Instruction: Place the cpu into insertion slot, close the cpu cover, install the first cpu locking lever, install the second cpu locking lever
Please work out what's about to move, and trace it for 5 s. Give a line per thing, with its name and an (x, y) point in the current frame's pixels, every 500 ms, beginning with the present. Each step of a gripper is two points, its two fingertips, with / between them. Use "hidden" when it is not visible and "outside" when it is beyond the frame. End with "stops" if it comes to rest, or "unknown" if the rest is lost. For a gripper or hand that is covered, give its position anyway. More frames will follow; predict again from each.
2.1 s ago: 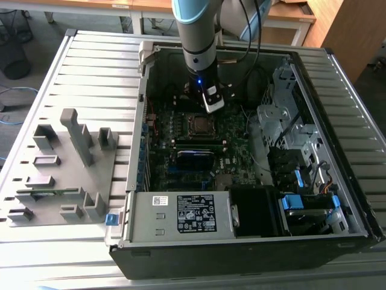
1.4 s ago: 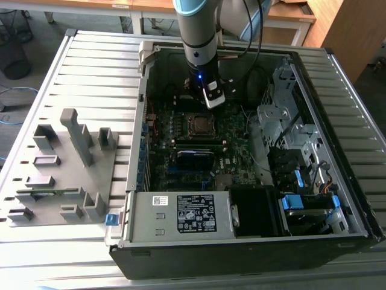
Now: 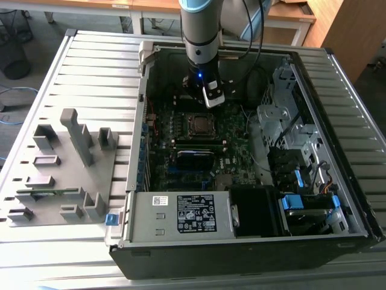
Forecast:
gripper: (198, 116)/(198, 116) (198, 117)/(197, 117) (196, 121)/(196, 121) (195, 125)/(195, 125) stops

